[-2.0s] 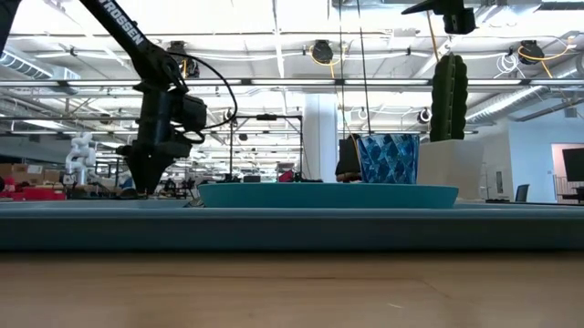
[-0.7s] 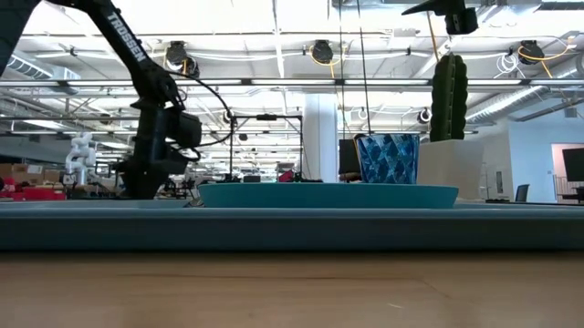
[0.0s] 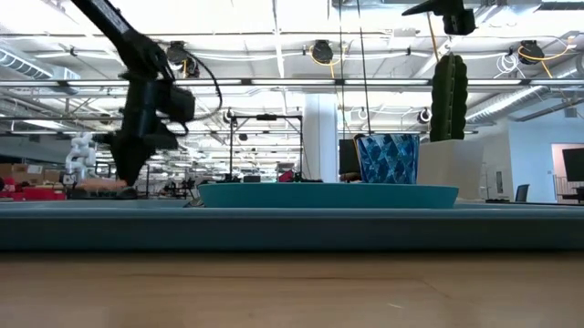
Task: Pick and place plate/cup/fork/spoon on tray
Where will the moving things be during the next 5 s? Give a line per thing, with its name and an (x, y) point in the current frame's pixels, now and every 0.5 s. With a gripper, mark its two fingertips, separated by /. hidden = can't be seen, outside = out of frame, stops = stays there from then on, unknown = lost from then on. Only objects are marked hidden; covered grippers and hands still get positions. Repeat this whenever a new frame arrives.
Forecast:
fork with wooden handle: (120, 186) (130, 144) (116, 138) (117, 190) (124, 208) stops
robot's left gripper: (128, 185)/(130, 185) (133, 146)/(137, 146) (117, 145)/(123, 145) (118, 191)/(124, 191) (125, 224)/(133, 224) (118, 225)/(126, 225) (113, 225)/(130, 226) (113, 217)/(141, 218) (126, 202)/(153, 202) (175, 151)/(196, 146) (237, 94)/(250, 86)
robot's right gripper: outside/(403, 10) outside outside outside outside outside outside outside outside outside (469, 37)/(476, 54)

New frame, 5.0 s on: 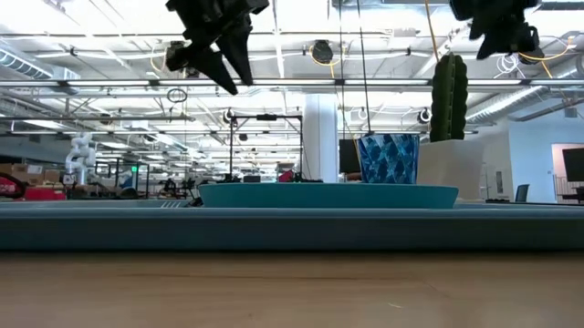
robot's left gripper: (237, 94)/(250, 86) (228, 106)/(237, 102) (228, 113)/(237, 109) (222, 65)/(234, 55) (213, 42)/(223, 28) (214, 39)/(222, 25) (209, 33)/(216, 18) stops
robot's right gripper: (469, 37)/(476, 54) (446, 70)/(459, 85) (484, 89)/(506, 103) (446, 131)/(473, 142) (457, 161)/(488, 171) (433, 148)/(452, 157) (453, 142)/(468, 149) (478, 134)/(479, 135) (475, 114)/(475, 114) (436, 90)/(436, 90) (416, 96)/(416, 96)

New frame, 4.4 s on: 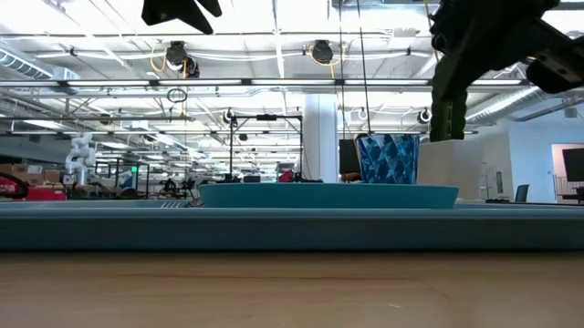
robot's right gripper: (448, 96)/(448, 96) (419, 94)/(419, 94) (415, 97)/(415, 97) (422, 100)/(422, 100) (422, 113)/(422, 113) (416, 136)/(416, 136) (438, 155)/(438, 155) (441, 164)/(441, 164) (445, 164)/(445, 164) (449, 165)/(449, 165) (426, 180)/(426, 180)

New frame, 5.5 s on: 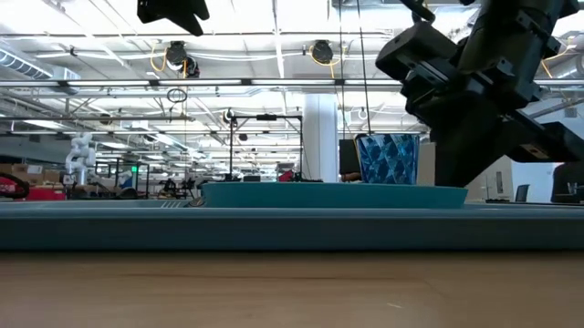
teal plate: (334, 197) (347, 197) (349, 197) (349, 197) (349, 197) (340, 197) (335, 197) stops
robot's left gripper: (201, 35)/(206, 20) (201, 35)/(206, 20) (201, 35)/(206, 20) (201, 35)/(206, 21) (201, 35)/(206, 20) (201, 35)/(206, 20) (200, 36)/(205, 21) (160, 63)/(164, 55) (111, 103)/(117, 96) (67, 123)/(79, 116) (81, 121)/(83, 119)
robot's right gripper: (446, 189)/(446, 189) (461, 183)/(461, 183) (425, 153)/(425, 153) (484, 166)/(484, 166) (476, 185)/(476, 185) (470, 184)/(470, 184) (490, 182)/(490, 182) (524, 192)/(524, 192) (532, 172)/(532, 172) (557, 176)/(557, 176) (553, 175)/(560, 177)

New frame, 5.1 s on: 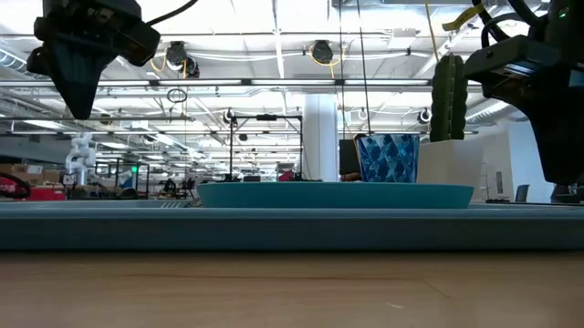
fork with wooden handle: (124, 212) (124, 212) (124, 212) (123, 212) (121, 212) (121, 212) (126, 212) (141, 210) (145, 210) stops
teal plate: (335, 197) (335, 197) (335, 197) (334, 197) (331, 197) (331, 197) (332, 197) (339, 197) (344, 197) stops
metal spoon: (194, 206) (194, 206) (194, 206) (193, 206) (191, 206) (191, 206) (194, 206) (205, 205) stops
robot's left gripper: (83, 120)/(83, 120) (30, 162)/(30, 162) (19, 165)/(19, 165) (20, 186)/(20, 186) (32, 190)/(32, 190) (17, 215)/(18, 215) (26, 223)/(26, 222) (55, 220)/(56, 220) (64, 219)/(64, 219) (60, 219)/(61, 218) (38, 221)/(41, 221)
robot's right gripper: (554, 176)/(561, 177) (556, 178)/(556, 178) (569, 200)/(569, 200) (563, 200)/(563, 200) (553, 199)/(553, 199) (553, 199)/(553, 199) (553, 199)/(553, 199) (555, 200)/(555, 200) (555, 212)/(555, 212) (558, 212)/(558, 212) (560, 213)/(560, 213)

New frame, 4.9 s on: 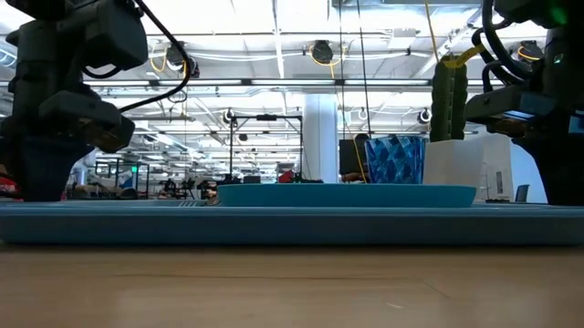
robot's left gripper: (44, 220)/(47, 219) (30, 222)/(33, 221) (83, 162)/(86, 160) (178, 15)/(178, 12) (183, 0)/outside outside outside outside outside outside outside
robot's right gripper: (560, 213)/(560, 213) (567, 213)/(567, 213) (568, 169)/(568, 169) (525, 104)/(525, 104) (497, 45)/(497, 45) outside outside outside outside outside outside

